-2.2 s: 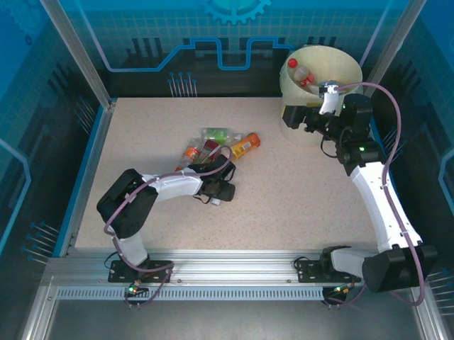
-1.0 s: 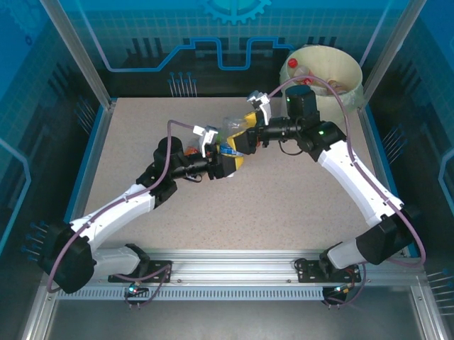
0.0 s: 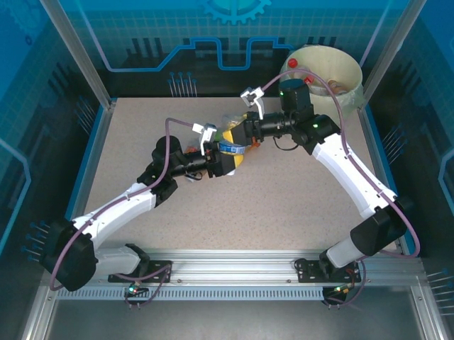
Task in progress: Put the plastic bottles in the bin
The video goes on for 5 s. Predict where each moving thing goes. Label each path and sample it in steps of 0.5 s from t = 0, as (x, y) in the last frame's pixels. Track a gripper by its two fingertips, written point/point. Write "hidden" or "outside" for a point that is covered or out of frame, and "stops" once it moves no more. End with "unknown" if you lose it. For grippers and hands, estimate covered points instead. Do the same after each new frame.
clear bottle with blue label: (233, 142) (260, 122) (284, 103) hidden hidden hidden hidden (325, 74) stops
robot's left gripper: (238, 149)/(242, 156) (224, 145)/(237, 149) (206, 146)/(223, 147) (201, 151)/(219, 150) (199, 156)/(217, 153) (197, 156)/(215, 153) (196, 158)/(213, 154) (196, 159)/(214, 154) (195, 160)/(213, 156) (198, 163)/(219, 158) (222, 150)/(243, 155)
robot's right gripper: (225, 135)/(229, 128) (239, 121)/(251, 117) (288, 86)/(305, 84) (328, 49)/(345, 53) (336, 57)/(352, 60) (341, 56)/(359, 59) (333, 68)/(359, 70) (316, 72)/(343, 76) (313, 65)/(341, 70) (306, 77)/(334, 80) (297, 116)/(322, 120)

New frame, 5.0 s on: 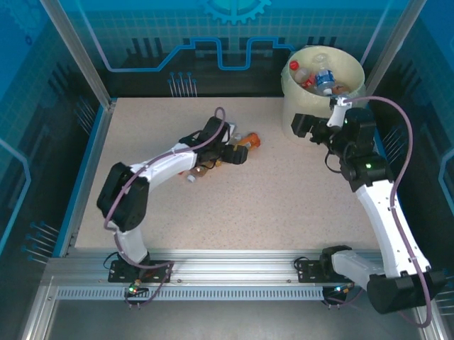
orange juice bottle: (240, 149) (242, 151) (245, 153) (243, 155) (249, 153) (259, 149) (264, 148) (265, 149) (269, 137) (287, 114) (323, 81)
robot's left gripper: (222, 150)/(242, 155) (228, 153)/(245, 161) (230, 163)/(245, 170) (232, 163)/(244, 167) (243, 170)/(253, 172) (257, 167)/(263, 170) (261, 168)/(266, 172) (261, 169)/(266, 174) (256, 163)/(268, 170) (224, 149)/(242, 155) (197, 152)/(218, 153)
robot's right gripper: (297, 116)/(322, 120) (301, 126)/(326, 130) (302, 129)/(328, 132) (294, 147)/(317, 151) (278, 160)/(294, 167) (266, 146)/(279, 151) (262, 128)/(275, 135) (262, 127)/(271, 130) (267, 121)/(276, 123) (299, 75)/(312, 79) (342, 53)/(356, 62)

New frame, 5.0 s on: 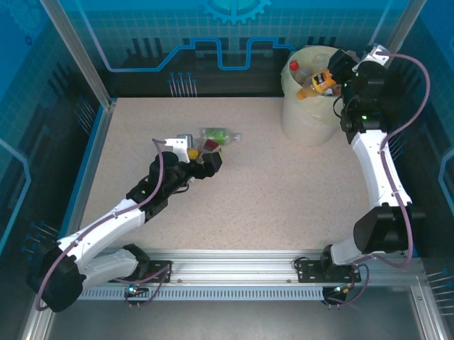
clear bottle with blue label: (323, 74) (334, 65) (337, 63) (323, 71) (311, 78) stops
orange juice bottle: (323, 81) (335, 69) (339, 62) (323, 70) (312, 78) stops
bottle with red and gold label: (204, 159) (204, 159) (204, 159) (204, 159) (204, 159) (204, 159) (204, 159) (204, 159) (207, 159) (210, 159) (216, 155)
white bin with liner: (322, 95) (332, 85) (334, 83) (321, 90) (310, 97) stops
robot's left gripper: (197, 152)/(218, 153) (194, 154)/(215, 154) (195, 158)/(216, 156) (196, 160)/(217, 157) (196, 161)/(217, 158) (188, 160)/(209, 155) (184, 165)/(207, 160) (189, 164)/(212, 164) (196, 168)/(216, 171) (200, 166)/(216, 169) (207, 168)/(221, 171)
robot's right gripper: (342, 53)/(356, 62) (357, 44)/(367, 56) (363, 37)/(376, 49) (333, 45)/(346, 54) (316, 58)/(340, 72) (317, 63)/(343, 74) (298, 77)/(325, 81) (284, 109)/(308, 112) (285, 111)/(310, 114) (284, 117)/(308, 119) (266, 128)/(288, 125)

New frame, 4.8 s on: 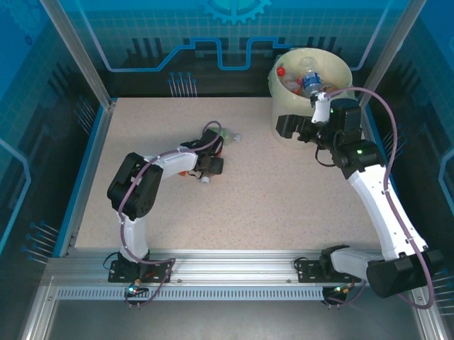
bottle with red and gold label: (211, 159) (221, 151) (232, 143) (238, 135) (242, 137) (243, 135) (287, 88) (307, 61) (301, 61) (303, 69) (303, 71)
robot's left gripper: (202, 166)/(217, 168) (212, 160)/(227, 164) (232, 151)/(243, 157) (242, 141)/(244, 146) (247, 143)/(246, 146) (246, 141)/(246, 146) (209, 135)/(226, 139) (171, 152)/(195, 146) (158, 162)/(181, 152) (161, 164)/(184, 155) (161, 166)/(185, 157)
robot's right gripper: (279, 120)/(303, 122) (264, 128)/(286, 125) (250, 129)/(268, 125) (242, 131)/(254, 123) (229, 125)/(240, 120) (230, 119)/(238, 117) (278, 71)/(293, 71) (306, 35)/(325, 38) (294, 44)/(321, 48) (300, 50)/(327, 55) (307, 59)/(332, 67)

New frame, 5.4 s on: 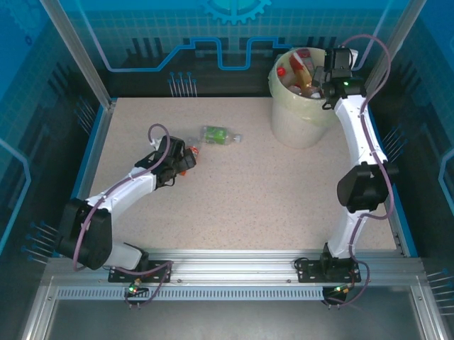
bottle with red and gold label: (302, 72) (304, 73) (306, 77) (307, 81) stops
clear bottle with orange cap and label: (189, 155) (189, 155) (189, 155) (189, 155) (189, 155) (190, 155) (190, 155) (197, 145) (217, 143) (223, 141) (227, 140)
robot's left gripper: (164, 167)/(187, 158) (166, 166)/(189, 157) (166, 167)/(188, 159) (167, 167)/(189, 159) (175, 161)/(197, 157) (182, 166)/(200, 164) (184, 164)/(196, 163) (194, 154)/(206, 153) (218, 151)/(226, 156) (230, 148)/(234, 155) (230, 148)/(234, 154)
robot's right gripper: (324, 77)/(351, 84) (311, 72)/(339, 77) (325, 69)/(353, 74) (326, 75)/(355, 78) (302, 82)/(333, 82) (288, 113)/(316, 112) (284, 117)/(309, 116) (276, 117)/(299, 116) (250, 118)/(267, 112) (226, 133)/(237, 119) (221, 135)/(227, 127)

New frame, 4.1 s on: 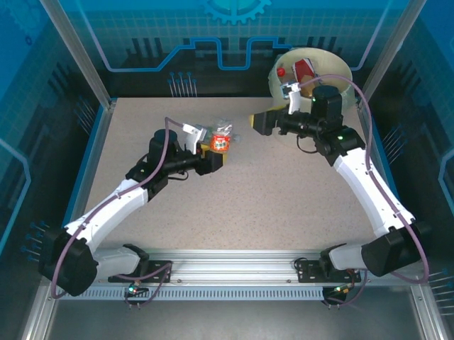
clear bottle with orange cap and label: (220, 142) (224, 141) (227, 140) (243, 123) (307, 76) (328, 70) (329, 73) (329, 77) stops
robot's left gripper: (218, 151)/(226, 156) (230, 148)/(234, 155) (230, 148)/(234, 154) (223, 142)/(234, 151) (205, 139)/(224, 142) (194, 143)/(215, 145) (180, 149)/(202, 147) (180, 151)/(202, 148) (177, 154)/(199, 148) (162, 166)/(181, 152) (153, 179)/(171, 163)
robot's right gripper: (251, 117)/(268, 112) (227, 132)/(238, 119) (221, 135)/(227, 127) (228, 125)/(236, 119) (297, 67)/(312, 65) (334, 58)/(349, 58) (321, 64)/(349, 63) (315, 58)/(346, 59) (292, 71)/(320, 72) (220, 122)/(236, 104) (214, 140)/(223, 122)

